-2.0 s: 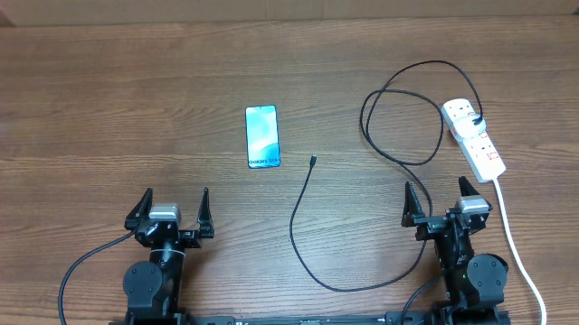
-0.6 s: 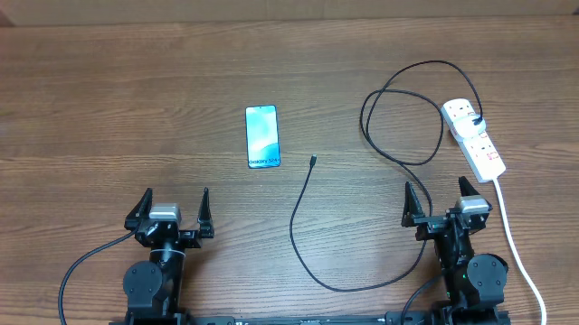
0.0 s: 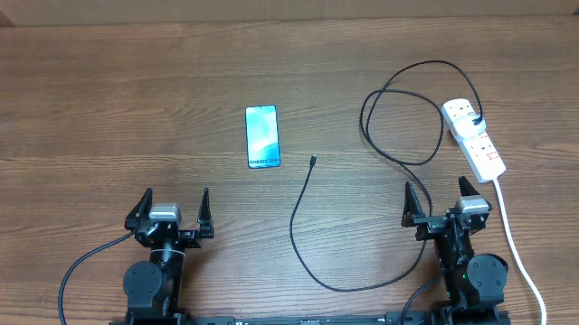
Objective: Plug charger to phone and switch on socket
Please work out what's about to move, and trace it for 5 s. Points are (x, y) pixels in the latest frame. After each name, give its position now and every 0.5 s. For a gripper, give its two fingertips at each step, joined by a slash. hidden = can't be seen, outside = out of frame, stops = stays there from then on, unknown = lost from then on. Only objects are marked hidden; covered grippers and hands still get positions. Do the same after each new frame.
robot's left gripper: (152, 191)/(202, 192) (152, 191)/(202, 192) (152, 191)/(202, 192) (181, 183)/(217, 189) (122, 167)/(167, 183) (156, 90)/(207, 87) (225, 92)/(278, 94) (261, 117)/(308, 123) (255, 122)/(299, 114) (256, 123)/(298, 117) (245, 118)/(287, 109)

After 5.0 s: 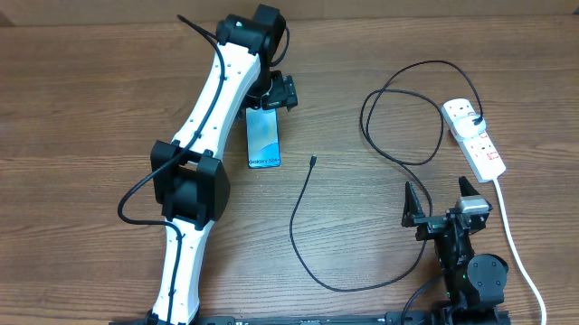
robot's left gripper: (245, 118)/(287, 109) (245, 117)/(287, 112) (246, 115)/(287, 110) (248, 131)/(288, 127) (246, 130)/(285, 126) (246, 134)/(285, 131) (245, 132)/(284, 129) (244, 132)/(283, 128) (243, 133)/(282, 130) (243, 134)/(282, 132) (243, 139)/(282, 136)

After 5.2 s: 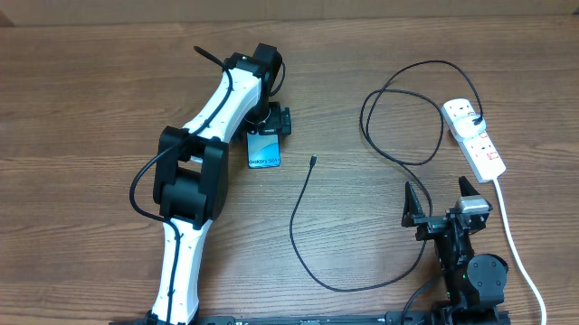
robot's left gripper: (243, 139)/(281, 136) (243, 139)/(281, 136) (243, 140)/(281, 136) (245, 139)/(280, 136) (247, 139)/(278, 136) (248, 139)/(277, 136) (249, 139)/(277, 136) (247, 142)/(275, 140) (249, 142)/(276, 139) (250, 147)/(278, 144) (255, 146)/(282, 140)

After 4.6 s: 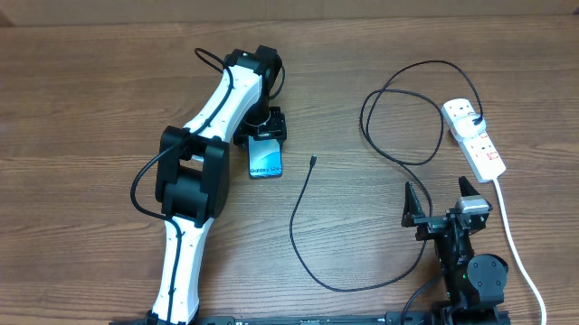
blue-screen smartphone: (264, 144) (274, 135) (285, 126) (290, 114) (292, 100) (291, 89) (280, 87) stops
robot's left gripper: (250, 148)/(278, 144) (255, 144)/(281, 137) (271, 138)/(293, 121) (292, 123)/(304, 97) (301, 109)/(306, 79) (285, 101)/(286, 70) (279, 100)/(280, 68) stops

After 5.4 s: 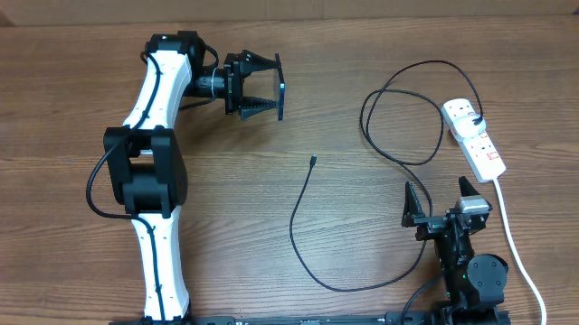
robot's right gripper: (410, 183)/(460, 178) (405, 185)/(454, 176) (371, 215)/(411, 179) (396, 186)/(447, 158) (383, 142)/(428, 120) (367, 141)/(402, 130) (388, 109)/(432, 109) (386, 105)/(430, 112) (344, 94)/(392, 99) (286, 94)/(335, 94) (260, 97)/(306, 100)

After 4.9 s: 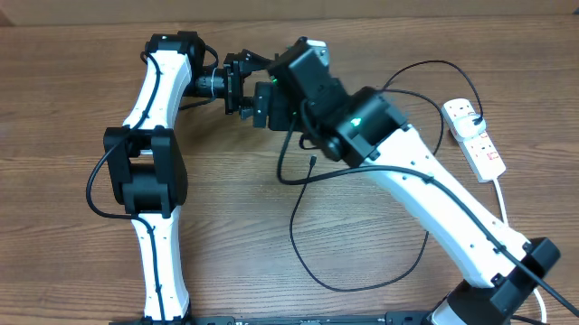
robot's right gripper: (261, 100)/(308, 101) (260, 88)/(305, 93) (267, 86)/(303, 91) (270, 88)/(300, 92) (265, 94)/(295, 95) (263, 94)/(293, 94) (267, 98)/(292, 96) (269, 95)/(289, 94) (272, 94)/(286, 94) (275, 95)/(284, 94) (277, 94)/(282, 94)

